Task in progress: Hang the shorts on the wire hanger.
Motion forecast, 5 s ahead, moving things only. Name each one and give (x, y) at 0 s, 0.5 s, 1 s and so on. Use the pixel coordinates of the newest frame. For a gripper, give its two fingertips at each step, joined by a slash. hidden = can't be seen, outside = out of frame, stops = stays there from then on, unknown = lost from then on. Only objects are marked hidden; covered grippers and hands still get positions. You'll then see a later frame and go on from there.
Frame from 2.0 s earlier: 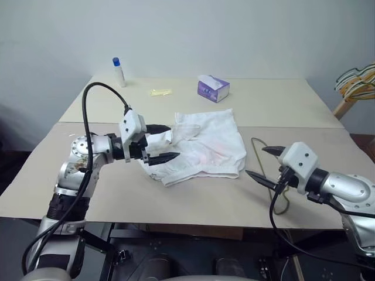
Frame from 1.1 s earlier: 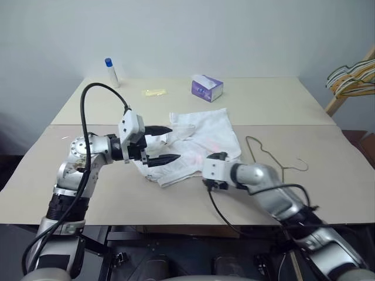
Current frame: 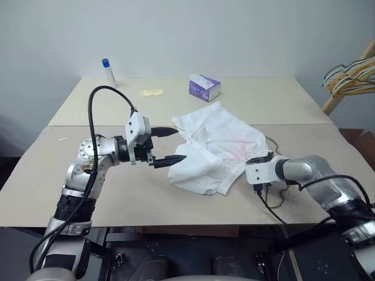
white shorts: (216, 150) (218, 150) (217, 150) (216, 150) (212, 150) (209, 152) (209, 153) (210, 153) (207, 152) (198, 153) (185, 156)
olive wire hanger: (278, 172) (281, 172) (279, 172) (280, 172) (282, 173) (286, 175) (290, 178) (290, 178) (285, 175) (280, 173) (280, 173)
left gripper: (179, 131)/(187, 156) (188, 139)/(193, 166) (206, 155)/(212, 176) (196, 153)/(198, 155) (157, 140)/(159, 142) (131, 146)/(135, 151) (125, 145)/(134, 167) (144, 149)/(143, 166) (145, 163)/(145, 166) (133, 174)/(132, 178) (124, 196)/(123, 198)
right gripper: (245, 162)/(246, 171) (226, 169)/(220, 192) (223, 173)/(218, 197) (223, 173)/(218, 197) (224, 176)/(218, 200) (222, 176)/(217, 199) (221, 175)/(216, 199) (223, 174)/(220, 200) (224, 173)/(219, 198) (222, 168)/(216, 189) (228, 162)/(224, 183)

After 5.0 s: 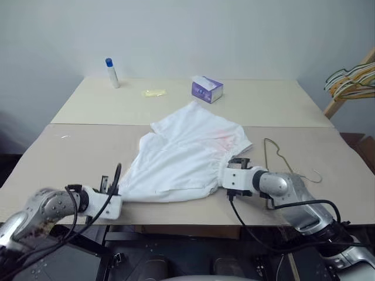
white shorts: (185, 156) (184, 159) (183, 157) (185, 155) (187, 155) (189, 156) (180, 157) (177, 159) (174, 160) (172, 161) (169, 162)
olive wire hanger: (280, 173) (284, 174) (282, 174) (283, 174) (283, 174) (283, 174) (275, 171) (274, 169) (265, 122) (247, 125) (229, 127)
left gripper: (124, 196)/(123, 198) (134, 202)/(133, 205) (135, 201)/(134, 204) (133, 185)/(135, 196) (129, 166)/(132, 187) (135, 144)/(142, 173) (178, 138)/(183, 166) (181, 142)/(185, 169) (184, 123)/(192, 147) (186, 134)/(191, 150) (188, 145)/(190, 153)
right gripper: (228, 162)/(224, 183) (239, 169)/(238, 194) (222, 173)/(220, 185) (231, 172)/(228, 182) (240, 171)/(235, 189) (254, 167)/(244, 190) (279, 185)/(270, 197) (281, 188)/(274, 198) (288, 143)/(287, 147) (275, 137)/(274, 141) (262, 131)/(262, 134)

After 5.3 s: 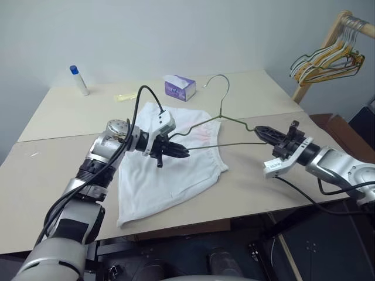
white shorts: (168, 162) (167, 163) (171, 161) (177, 159) (181, 157) (180, 157) (180, 158) (181, 157) (185, 156) (188, 156) (191, 153)
olive wire hanger: (219, 128) (215, 135) (218, 146) (223, 151) (226, 152) (253, 150) (274, 148) (265, 147) (259, 143) (253, 138) (257, 126)
left gripper: (189, 151)/(190, 155) (184, 153)/(184, 156) (183, 156)/(183, 159) (183, 152)/(184, 159) (181, 143)/(183, 157) (179, 136)/(183, 156) (176, 132)/(182, 157) (174, 135)/(179, 160) (170, 136)/(176, 161) (166, 136)/(173, 162) (165, 137)/(172, 162)
right gripper: (254, 128)/(254, 131) (254, 128)/(249, 143) (254, 135)/(246, 160) (254, 149)/(248, 169) (252, 167)/(250, 175) (263, 176)/(262, 179) (268, 177)/(268, 179) (261, 175)/(260, 178) (256, 171)/(256, 173) (252, 166)/(251, 169) (256, 157)/(256, 159)

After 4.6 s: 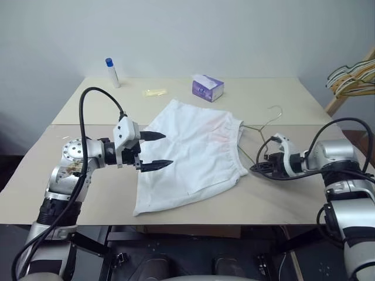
white shorts: (189, 156) (191, 152) (179, 164) (177, 169) (173, 171) (171, 171) (169, 169) (167, 168) (167, 168) (167, 168) (170, 168)
olive wire hanger: (252, 140) (258, 123) (203, 132) (198, 142) (196, 142) (197, 142) (189, 128) (187, 123) stops
left gripper: (166, 136)/(173, 161) (164, 137)/(172, 162) (158, 104)/(164, 135) (174, 128)/(168, 157) (172, 147)/(171, 154) (171, 146)/(171, 149) (164, 140)/(164, 143) stops
right gripper: (250, 167)/(250, 170) (258, 154)/(257, 156) (235, 144)/(233, 147) (230, 156)/(229, 159) (231, 157)/(229, 160) (238, 149)/(233, 162) (254, 153)/(240, 168) (231, 156)/(219, 166) (215, 156)/(210, 161) (207, 154)/(204, 156) (212, 152)/(210, 154)

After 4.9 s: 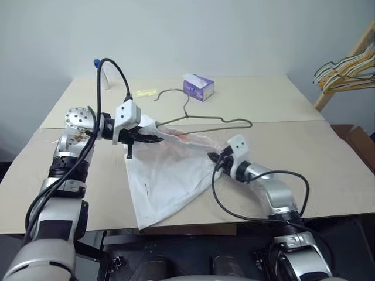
white shorts: (169, 167) (175, 169) (179, 170) (180, 170) (181, 170) (181, 170) (181, 171) (181, 171) (183, 169) (192, 166) (197, 165)
olive wire hanger: (189, 122) (189, 133) (190, 140) (189, 140) (188, 139) (188, 140) (187, 141) (187, 143) (186, 147) (190, 141) (192, 138)
left gripper: (163, 138)/(163, 140) (164, 144)/(164, 146) (165, 147)/(165, 150) (164, 147)/(164, 150) (163, 146)/(163, 148) (163, 147)/(163, 150) (163, 148)/(163, 151) (160, 149)/(160, 152) (158, 151)/(158, 154) (162, 147)/(162, 150) (165, 145)/(165, 148)
right gripper: (209, 152)/(207, 154) (223, 150)/(222, 152) (233, 149)/(231, 151) (233, 150)/(232, 151) (234, 150)/(233, 152) (234, 150)/(234, 152) (235, 150)/(234, 151) (235, 149)/(234, 151) (234, 148)/(232, 153) (231, 144)/(220, 160) (246, 115)/(233, 140)

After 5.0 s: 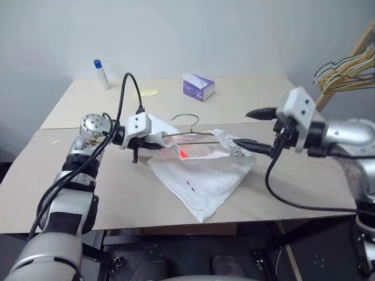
white shorts: (197, 165) (197, 164) (198, 164) (203, 169) (234, 168) (289, 159) (331, 163) (345, 173) (347, 176) (347, 177) (341, 173)
olive wire hanger: (192, 138) (197, 136) (197, 133) (218, 135) (269, 135) (341, 133) hidden hidden hidden hidden hidden
left gripper: (165, 145)/(165, 148) (169, 143)/(169, 146) (170, 143)/(170, 146) (157, 101)/(167, 119) (175, 81)/(191, 102) (196, 80)/(212, 101) (202, 80)/(219, 102) (204, 80)/(221, 103) (204, 81)/(221, 104) (202, 81)/(219, 105) (182, 95)/(199, 117)
right gripper: (246, 115)/(233, 140) (233, 129)/(229, 156) (229, 145)/(229, 148) (236, 162)/(235, 165) (268, 173)/(267, 176) (321, 169)/(320, 172) outside outside outside outside outside

